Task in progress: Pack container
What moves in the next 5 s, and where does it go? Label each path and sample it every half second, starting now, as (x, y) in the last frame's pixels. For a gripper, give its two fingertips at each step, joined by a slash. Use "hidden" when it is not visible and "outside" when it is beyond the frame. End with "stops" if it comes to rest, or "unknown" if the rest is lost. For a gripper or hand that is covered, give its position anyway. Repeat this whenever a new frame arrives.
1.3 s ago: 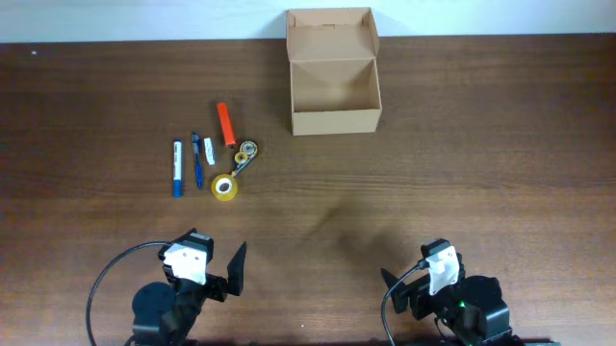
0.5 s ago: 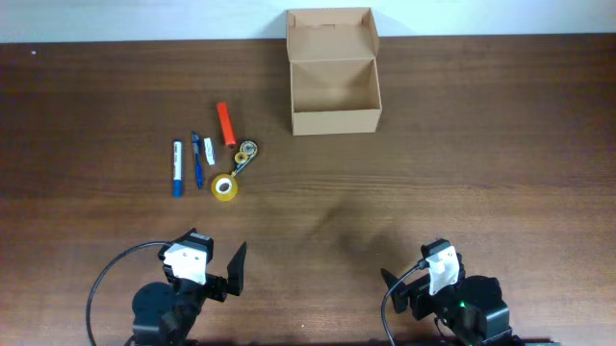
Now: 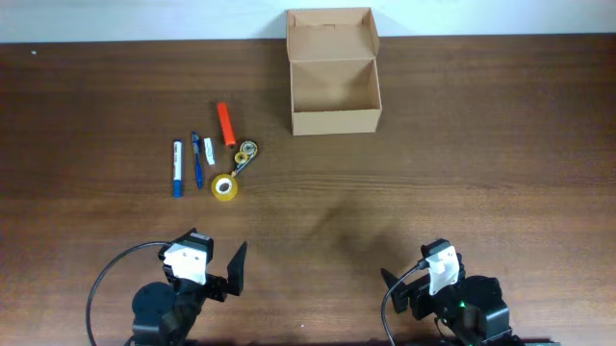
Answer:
robot's right gripper: (384, 272)/(423, 251) (384, 271)/(423, 250) (393, 252)/(431, 249) (390, 240)/(427, 241) (378, 210)/(417, 215) (357, 152)/(398, 157) (366, 79)/(410, 81) (368, 74)/(410, 73) (369, 83)/(398, 80) (369, 87)/(392, 84) (378, 92)/(379, 92)

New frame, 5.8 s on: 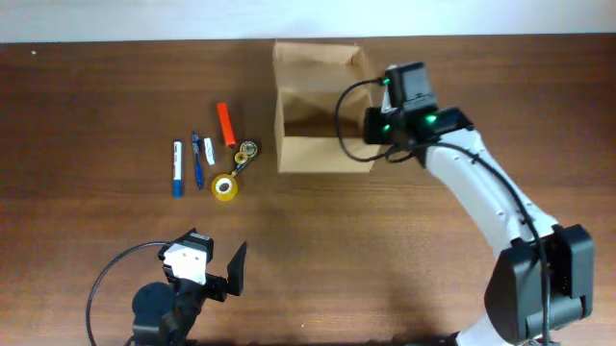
open cardboard box: (325, 108) (324, 128) (325, 138) (322, 143) (319, 148) stops
robot's right gripper: (375, 125)/(375, 125) (374, 140)/(374, 140) (372, 155)/(372, 155) (365, 166)/(365, 166) (366, 174)/(367, 174) (355, 184)/(381, 183) (350, 172)/(386, 169) (369, 184)/(410, 174) (394, 231)/(434, 218) (399, 254)/(448, 237) (399, 254)/(448, 237)

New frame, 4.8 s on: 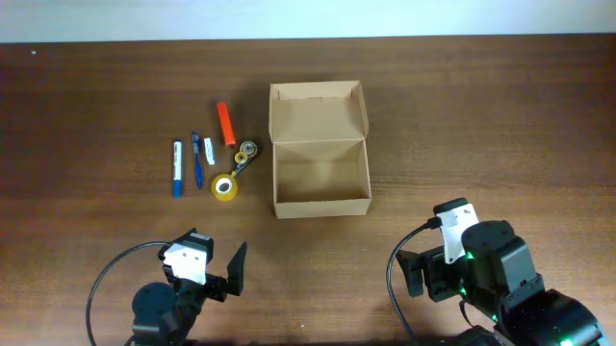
robot's left gripper: (198, 233)/(244, 246) (198, 233)/(244, 246) (198, 233)/(244, 246) (196, 233)/(243, 244) (192, 229)/(239, 236) (190, 181)/(238, 188) (183, 131)/(230, 135) (192, 111)/(236, 112) (209, 113)/(249, 113) (205, 113)/(245, 111) (209, 122)/(247, 118)

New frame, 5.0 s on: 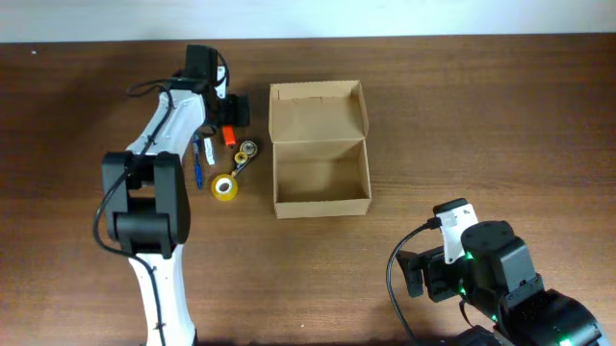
orange-red stapler: (225, 125) (225, 125) (225, 126) (223, 130) (224, 88) (254, 102) (304, 155) (305, 175) (304, 180) stops
robot's left gripper: (209, 122)/(247, 118) (214, 124)/(242, 121) (221, 128)/(235, 126) (224, 132)/(231, 131) (209, 87)/(218, 86) (290, 88)/(298, 93) (308, 156)/(312, 164) (315, 178)/(317, 187) (317, 180)/(319, 188) (313, 178)/(315, 186) (315, 185)/(317, 192)

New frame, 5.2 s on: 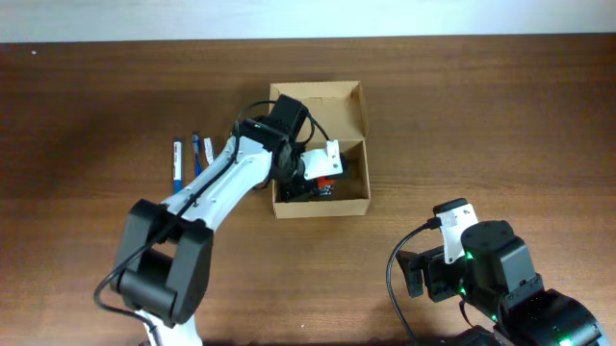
robot's left gripper: (315, 188)/(317, 195) (309, 192)/(311, 199) (307, 189)/(310, 202) (311, 175)/(315, 189) (313, 147)/(319, 161) (256, 147)/(263, 155) (228, 160)/(234, 166) (220, 184)/(229, 189) (205, 177)/(242, 194) (206, 171)/(244, 188) (205, 176)/(243, 188)

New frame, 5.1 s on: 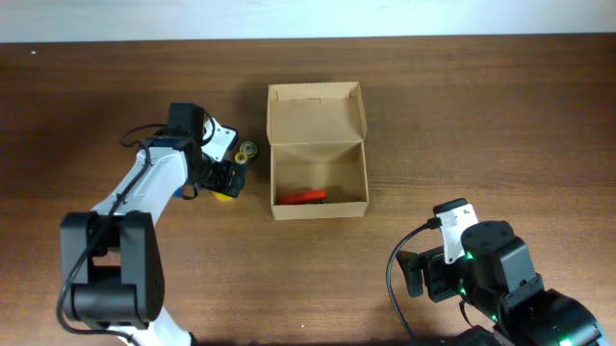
robot's left gripper: (205, 174)/(243, 186) (210, 177)/(247, 188) (211, 183)/(243, 192) (213, 186)/(241, 193) (217, 187)/(238, 192) (212, 191)/(234, 194) (263, 130)/(286, 139) (325, 157)/(343, 171) (335, 164)/(352, 178) (319, 157)/(337, 170) (292, 164)/(311, 176)

